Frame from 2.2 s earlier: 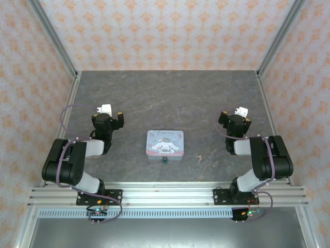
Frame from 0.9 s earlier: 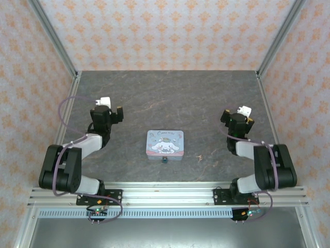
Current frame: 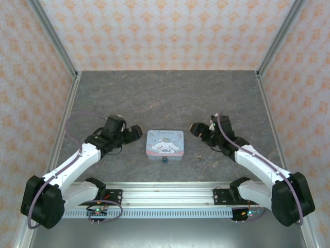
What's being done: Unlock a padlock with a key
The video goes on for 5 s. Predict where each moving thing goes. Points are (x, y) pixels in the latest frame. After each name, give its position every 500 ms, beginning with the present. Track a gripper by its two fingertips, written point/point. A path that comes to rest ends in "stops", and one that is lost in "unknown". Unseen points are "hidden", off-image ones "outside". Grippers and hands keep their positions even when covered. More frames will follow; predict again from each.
light blue cartoon tin box: (165, 145) (165, 145) (165, 132) (166, 125) stops
small teal padlock: (164, 160) (164, 160) (165, 147) (166, 139) stops
robot's left gripper: (127, 137)/(142, 132) (144, 144)/(155, 141) (152, 134)/(162, 131) (154, 121)/(165, 118) (144, 117)/(159, 112) (137, 122)/(152, 116) (146, 136)/(161, 130) stops
robot's right gripper: (188, 131)/(197, 134) (179, 145)/(185, 147) (177, 134)/(179, 135) (177, 121)/(181, 123) (183, 116)/(197, 123) (196, 119)/(205, 123) (192, 154)/(201, 154) (193, 161)/(201, 159) stops

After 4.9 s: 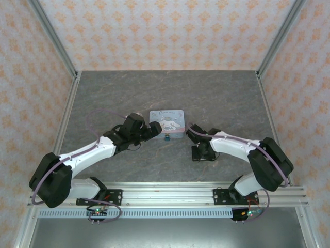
small metal keys on a ring: (200, 158) (199, 159) (193, 157) (184, 152) (181, 148) (179, 147) (178, 145) (177, 144) (177, 144) (179, 144) hidden
robot's left gripper: (149, 136)/(163, 129) (149, 135)/(163, 129) (149, 136)/(164, 129) (152, 136)/(165, 128) (158, 141)/(170, 134) (170, 146)/(178, 142) (174, 145)/(180, 141) (178, 143)/(181, 139) (179, 142)/(182, 139) (180, 142)/(181, 141) (181, 142)/(181, 142)
robot's right gripper: (193, 161)/(200, 159) (195, 160)/(195, 160) (188, 157)/(188, 157) (183, 154)/(183, 154) (180, 150)/(180, 150) (177, 145)/(177, 145) (176, 146)/(176, 146) (176, 146)/(176, 146) (176, 145)/(176, 145) (177, 145)/(177, 145) (177, 141)/(181, 144)

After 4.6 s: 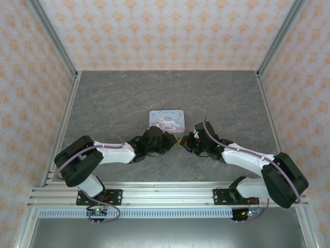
small metal keys on a ring: (179, 144) hidden hidden hidden hidden (178, 117) (176, 117) (175, 116) (178, 116) stops
robot's left gripper: (180, 142)/(181, 141) (180, 142)/(180, 142) (174, 123)/(174, 123) (174, 113)/(174, 113) (176, 114)/(176, 114) (177, 112)/(177, 112) (177, 112)/(177, 112) (177, 112)/(177, 112) (175, 112)/(179, 110) (166, 114)/(174, 109) (155, 144)/(166, 143)
robot's right gripper: (177, 145)/(177, 145) (178, 138)/(188, 144) (193, 121)/(204, 129) (181, 110)/(184, 112) (175, 112)/(177, 112) (175, 115)/(176, 115) (175, 115)/(176, 116) (175, 115)/(175, 115) (175, 115)/(175, 115) (181, 117)/(181, 117) (183, 118)/(183, 118)

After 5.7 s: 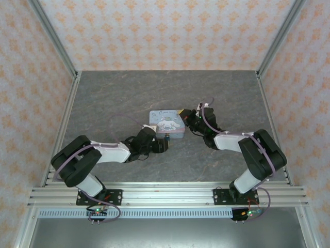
light blue cartoon tin box: (167, 124) (168, 122) (170, 120) (171, 118) (172, 116) stops
robot's left gripper: (162, 144)/(170, 144) (165, 138)/(173, 139) (167, 135)/(175, 137) (170, 132)/(179, 134) (174, 130)/(182, 132) (178, 130)/(185, 131) (178, 130)/(185, 128) (181, 133)/(186, 131) (180, 133)/(186, 131) (179, 132)/(185, 130) (171, 132)/(180, 130)

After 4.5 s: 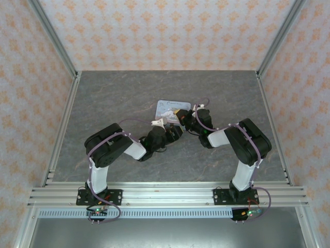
small metal keys on a ring: (173, 115) (173, 115) (173, 115) (173, 114) (174, 114) (174, 114) (174, 114) (174, 114) (174, 111) (173, 96) (167, 94)
robot's left gripper: (179, 132)/(185, 130) (171, 132)/(180, 130) (170, 130)/(180, 130) (172, 128)/(183, 129) (176, 126)/(185, 127) (177, 128)/(186, 127) (179, 130)/(186, 128) (179, 129)/(186, 126) (173, 127)/(181, 124) (159, 124)/(168, 123) (155, 128)/(164, 127)
robot's right gripper: (172, 114)/(172, 114) (172, 114)/(172, 114) (172, 114)/(172, 114) (173, 114)/(173, 114) (173, 113)/(173, 113) (173, 113)/(173, 113) (173, 113)/(173, 113) (173, 113)/(173, 113) (173, 113)/(173, 113) (172, 96)/(172, 96) (165, 88)/(165, 88)

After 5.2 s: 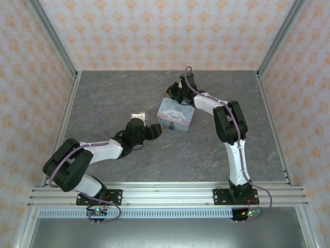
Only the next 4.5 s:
small metal keys on a ring: (165, 94) (158, 98) (167, 94) (170, 100) (173, 107) stops
robot's left gripper: (155, 128)/(164, 127) (156, 130)/(165, 130) (165, 135)/(174, 137) (170, 136)/(178, 138) (172, 134)/(181, 138) (176, 132)/(185, 135) (179, 130)/(187, 132) (180, 131)/(187, 130) stops
robot's right gripper: (163, 93)/(163, 93) (155, 97)/(155, 97) (165, 93)/(165, 93) (172, 107)/(172, 107) stops

